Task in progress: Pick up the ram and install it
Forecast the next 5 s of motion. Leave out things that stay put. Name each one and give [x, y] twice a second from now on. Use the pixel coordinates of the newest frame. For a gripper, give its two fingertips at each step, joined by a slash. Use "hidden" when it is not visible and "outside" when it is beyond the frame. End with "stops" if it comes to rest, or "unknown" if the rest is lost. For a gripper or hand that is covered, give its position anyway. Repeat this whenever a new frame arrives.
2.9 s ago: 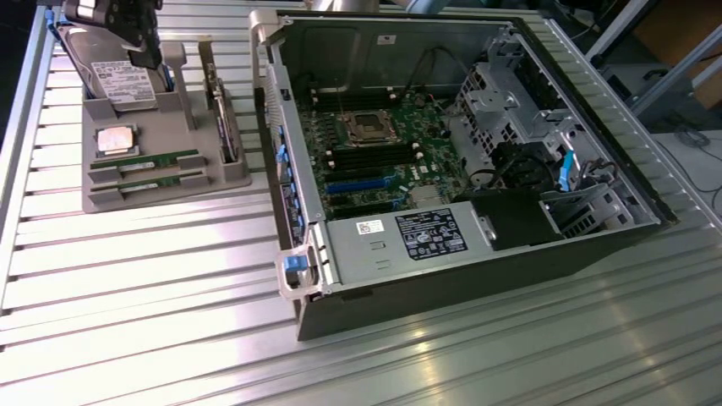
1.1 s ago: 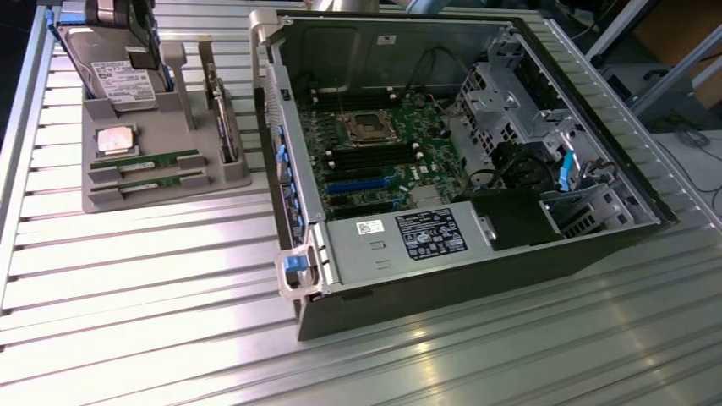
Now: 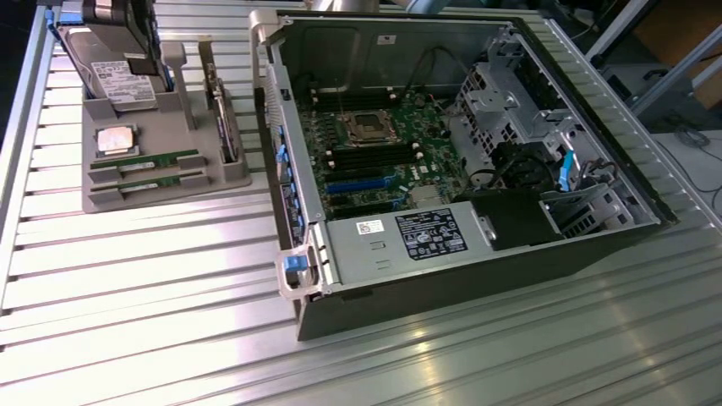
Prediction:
black robot gripper: [143, 74]/[144, 70] [144, 77]/[145, 72] [146, 80]/[147, 76] [147, 84]/[148, 80] [147, 88]/[148, 83] [147, 91]/[148, 87] [146, 95]/[147, 90] [145, 98]/[146, 94] [144, 102]/[145, 98] [143, 106]/[144, 101] [142, 109]/[143, 104]

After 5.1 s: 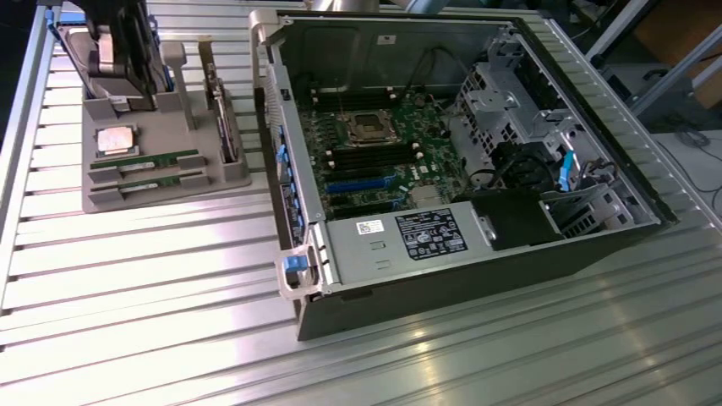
black robot gripper: [142, 109]/[143, 105] [144, 114]/[145, 110] [144, 118]/[145, 114] [144, 121]/[145, 117] [143, 124]/[144, 120] [143, 128]/[144, 124] [144, 132]/[145, 128] [145, 136]/[145, 132] [145, 140]/[145, 136] [147, 145]/[147, 140] [148, 149]/[148, 144]

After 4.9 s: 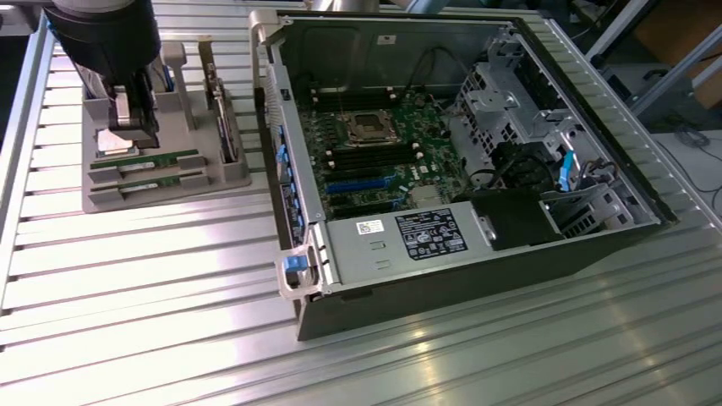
black robot gripper: [148, 148]/[148, 143] [148, 153]/[148, 148] [149, 157]/[149, 152] [149, 160]/[149, 156] [150, 164]/[150, 159] [150, 167]/[150, 162] [150, 170]/[150, 166] [151, 174]/[151, 170] [152, 178]/[152, 174] stops

